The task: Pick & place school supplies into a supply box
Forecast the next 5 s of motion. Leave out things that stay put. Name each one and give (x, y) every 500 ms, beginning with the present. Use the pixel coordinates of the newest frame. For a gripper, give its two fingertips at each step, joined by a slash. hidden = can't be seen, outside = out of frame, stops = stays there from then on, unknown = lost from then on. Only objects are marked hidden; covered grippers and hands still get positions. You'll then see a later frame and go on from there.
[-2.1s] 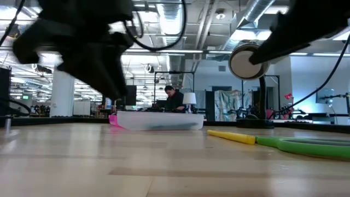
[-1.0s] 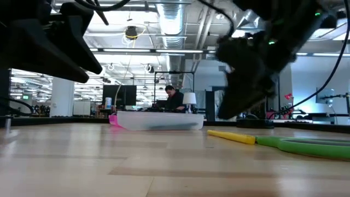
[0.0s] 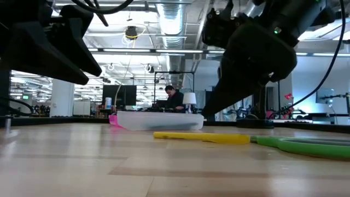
yellow highlighter: (202, 137) (206, 137) (198, 138) (199, 138) (199, 138) (199, 138) (193, 139) (167, 141) stops
green-handled scissors: (298, 146) (298, 146) (298, 146) (298, 146) (298, 146) (298, 146) (294, 147) (296, 146) (300, 144) (278, 121) (249, 102)
robot's left gripper: (100, 73)/(88, 81) (99, 74)/(87, 82) (99, 75)/(87, 83) (98, 76)/(86, 84) (97, 77)/(85, 85) (95, 79)/(83, 86) (92, 81)/(77, 89) stops
robot's right gripper: (203, 115)/(203, 114) (204, 137)/(204, 135) (193, 136)/(193, 134) (212, 118)/(210, 117) (301, 133)/(298, 132) (326, 138)/(324, 138) (328, 160)/(327, 159) (338, 169)/(337, 166) (333, 164)/(333, 162) (302, 128)/(303, 125) (267, 107)/(267, 104)

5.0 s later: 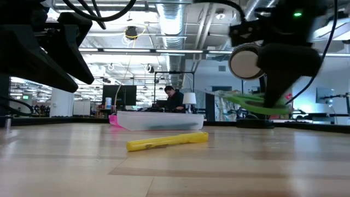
green-handled scissors: (249, 102) (211, 99) (181, 96) (169, 102) (170, 116) (178, 124) (182, 125) stops
translucent supply box with pink lid: (157, 121) (157, 121) (157, 121) (157, 121) (159, 121) (162, 121) (172, 121) (176, 121) stops
robot's left gripper: (91, 82)/(77, 89) (91, 82)/(77, 89) (88, 89)/(75, 96) (86, 91)/(74, 98) (84, 92)/(72, 100) (85, 91)/(74, 99) (85, 92)/(73, 99) (97, 84)/(88, 90) (145, 70)/(137, 67) (168, 94)/(161, 95) (184, 122)/(180, 126)
robot's right gripper: (267, 107)/(267, 104) (224, 95)/(223, 93) (190, 97)/(189, 95) (181, 102)/(180, 100) (186, 114)/(185, 112) (196, 119)/(193, 116) (204, 121)/(200, 117) (203, 93)/(201, 90) (225, 51)/(223, 51) (262, 38)/(260, 38) (279, 20)/(276, 22)

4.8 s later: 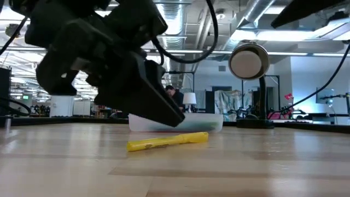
yellow highlighter: (167, 141) (166, 140) (165, 139) (169, 138) (157, 136) (142, 131) (145, 117) (158, 104) (171, 103) hidden hidden
robot's left gripper: (182, 117)/(178, 120) (171, 136)/(168, 141) (154, 149)/(151, 156) (148, 153)/(148, 155) (138, 153)/(137, 154) (125, 133)/(123, 135) (130, 122)/(129, 124) (153, 91)/(152, 92) (163, 101)/(163, 102) (166, 101)/(165, 105) (149, 71)/(149, 73)
robot's right gripper: (274, 26)/(272, 27) (281, 21)/(277, 23) (279, 21)/(276, 23) (279, 19)/(276, 22) (279, 19)/(276, 22) (279, 19)/(276, 22) (279, 19)/(276, 22) (280, 24)/(277, 27) (282, 40)/(279, 42) (274, 43)/(272, 44) (215, 43)/(217, 45)

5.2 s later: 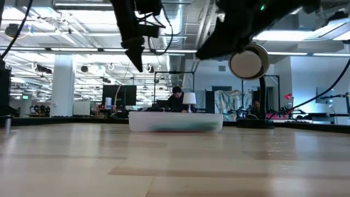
green-handled scissors: (184, 126) (184, 126) (184, 126) (190, 127) (203, 128) (209, 129) (209, 129) (209, 129) (212, 129) hidden hidden
translucent supply box with pink lid: (176, 121) (176, 121) (176, 121) (179, 122) (188, 123) (191, 123) (191, 123) (191, 123) (191, 123) (188, 124) (199, 105)
robot's left gripper: (140, 69)/(141, 71) (123, 82)/(124, 84) (118, 74)/(119, 75) (120, 73)/(121, 74) (120, 73)/(121, 74) (125, 70)/(127, 71) (126, 72)/(127, 73) (125, 73)/(126, 73) (125, 73)/(126, 73) (125, 73)/(126, 73) (120, 76)/(121, 77)
robot's right gripper: (196, 53)/(198, 55) (169, 91)/(174, 92) (166, 111)/(170, 111) (175, 120)/(178, 119) (194, 111)/(194, 111) (199, 87)/(197, 89) (168, 95)/(172, 96) (166, 106)/(171, 107) (170, 115)/(174, 115) (168, 117)/(172, 117) (180, 121)/(180, 119)

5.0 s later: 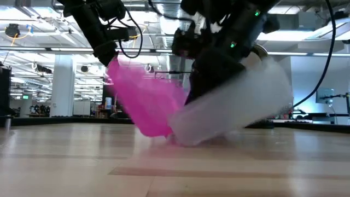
translucent supply box with pink lid: (199, 105) (197, 129) (197, 129) (197, 129) (197, 129) (185, 127) (154, 124) (140, 123) (137, 123) (138, 118) (143, 109)
robot's left gripper: (120, 76)/(121, 77) (122, 76)/(122, 75) (121, 87)/(119, 87) (127, 83)/(124, 83) (126, 83)/(123, 83) (111, 103)/(108, 103) (93, 120)/(87, 120) (87, 121)/(78, 121) (78, 121)/(68, 121) (83, 116)/(73, 117) (97, 92)/(88, 91)
robot's right gripper: (180, 121)/(180, 119) (182, 104)/(183, 103) (254, 63)/(251, 65) (327, 124)/(318, 119) (312, 137)/(311, 130) (275, 132)/(276, 125) (235, 129)/(237, 124) (217, 127)/(218, 122) (212, 125)/(213, 120) (212, 126)/(213, 121) (209, 127)/(210, 122)

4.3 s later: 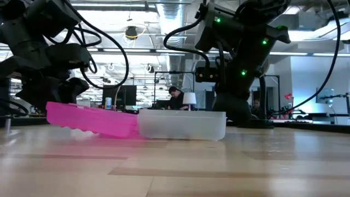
translucent supply box with pink lid: (136, 122) (141, 113) (146, 104) (151, 95) (155, 97) (158, 100) (164, 106) (171, 112) (175, 117) stops
robot's left gripper: (81, 120)/(72, 120) (90, 103)/(81, 103) (104, 82)/(95, 81) (118, 70)/(111, 69) (129, 57)/(122, 56) (139, 67)/(135, 64) (146, 79)/(142, 77) (140, 103)/(137, 102) (140, 105)/(136, 106) (142, 100)/(141, 101) (142, 100)/(141, 101)
robot's right gripper: (212, 126)/(213, 121) (212, 127)/(213, 122) (207, 127)/(208, 122) (206, 126)/(206, 121) (204, 125)/(205, 120) (204, 125)/(204, 120) (218, 111)/(218, 106) (180, 77)/(181, 77) (192, 100)/(193, 98) stops

